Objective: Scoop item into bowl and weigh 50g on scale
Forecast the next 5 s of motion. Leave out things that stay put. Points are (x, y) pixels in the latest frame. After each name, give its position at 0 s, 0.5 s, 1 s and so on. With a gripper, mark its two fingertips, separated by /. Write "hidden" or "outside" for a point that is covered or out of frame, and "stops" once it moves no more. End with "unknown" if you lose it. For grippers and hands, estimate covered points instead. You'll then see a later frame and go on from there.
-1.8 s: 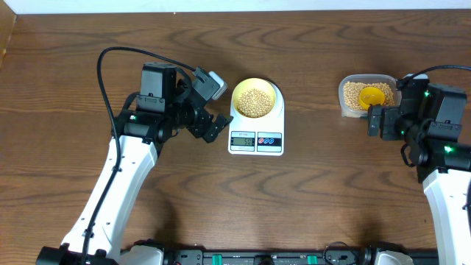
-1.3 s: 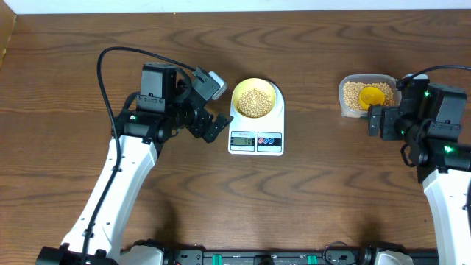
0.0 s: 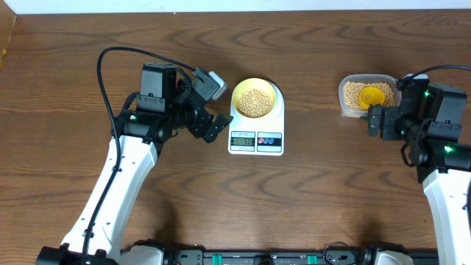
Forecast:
robot's left gripper: (206, 93)/(231, 119) (206, 93)/(231, 119) (206, 93)/(231, 119) (206, 93)/(231, 119) (206, 93)/(231, 119) (205, 98)/(230, 124) (190, 127)/(221, 147) (173, 136)/(208, 149) (164, 138)/(201, 147) (154, 134)/(192, 142) (149, 138)/(188, 145)

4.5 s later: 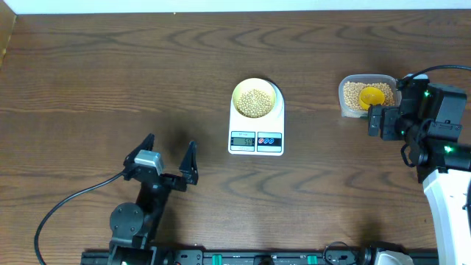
robot's left gripper: (154, 134)/(192, 142) (149, 138)/(188, 145) (149, 142)/(186, 147) (141, 149)/(178, 148) (137, 151)/(174, 148) stops

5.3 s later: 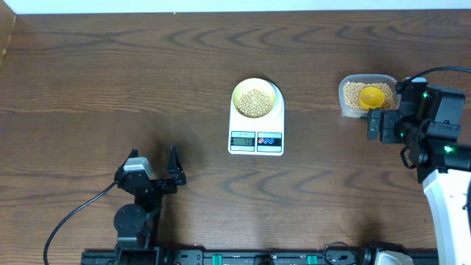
robot's right gripper: (369, 114)/(411, 113) (370, 112)/(412, 111) (361, 115)/(404, 112) (355, 135)/(396, 131) (348, 145)/(389, 140) (347, 151)/(388, 147) (351, 149)/(393, 146) (351, 149)/(394, 146) (360, 146)/(403, 148) (365, 145)/(407, 149) (365, 145)/(407, 149)

